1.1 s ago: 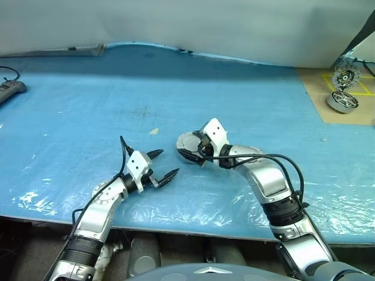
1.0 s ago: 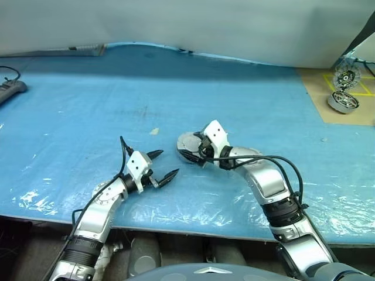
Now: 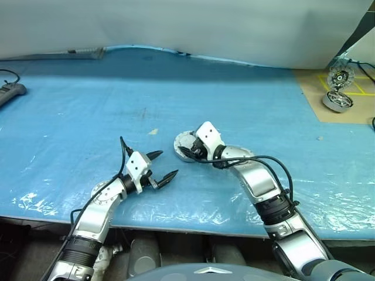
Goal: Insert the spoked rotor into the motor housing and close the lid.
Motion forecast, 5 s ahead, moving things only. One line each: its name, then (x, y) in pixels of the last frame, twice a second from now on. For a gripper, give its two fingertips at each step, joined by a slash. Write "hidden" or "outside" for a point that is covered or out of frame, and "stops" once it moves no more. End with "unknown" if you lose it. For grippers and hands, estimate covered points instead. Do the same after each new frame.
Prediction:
gray round lidded motor housing: (188, 146) (188, 146) (188, 146) (188, 146) (192, 147) (194, 146) (192, 147) (190, 147) (186, 145) (181, 134) (177, 124)
left gripper: (163, 152)/(178, 170) (167, 146)/(177, 157) (172, 139)/(177, 142) (177, 137)/(179, 139) (180, 137)/(182, 139) (180, 138)/(183, 139) (181, 137)/(181, 140) (181, 137)/(179, 141) (181, 133)/(176, 140) (176, 123)/(173, 134) (171, 114)/(171, 128)
right gripper: (178, 147)/(190, 133) (178, 147)/(190, 133) (178, 147)/(190, 133) (178, 146)/(190, 133) (186, 149)/(200, 132) (201, 141)/(216, 140) (200, 142)/(211, 144) (199, 143)/(205, 148) (195, 141)/(199, 148) (190, 130)/(193, 137) (186, 120)/(189, 128)

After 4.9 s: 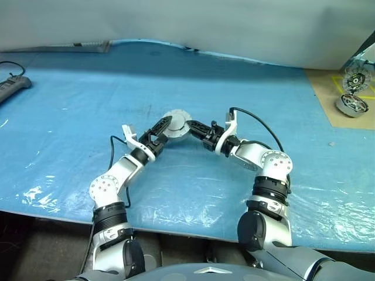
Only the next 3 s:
gray round lidded motor housing: (177, 125) (177, 121) (175, 122) (159, 116) (158, 109) (156, 112) (152, 116)
left gripper: (172, 116)/(171, 129) (172, 113)/(171, 125) (170, 115)/(170, 126) (156, 108)/(155, 118) (155, 101)/(154, 111) (156, 103)/(157, 109) (143, 133)/(160, 136)
right gripper: (186, 121)/(189, 129) (187, 118)/(190, 126) (190, 121)/(192, 126) (197, 132)/(213, 126) (197, 141)/(217, 129) (196, 144)/(216, 133) (201, 147)/(221, 138)

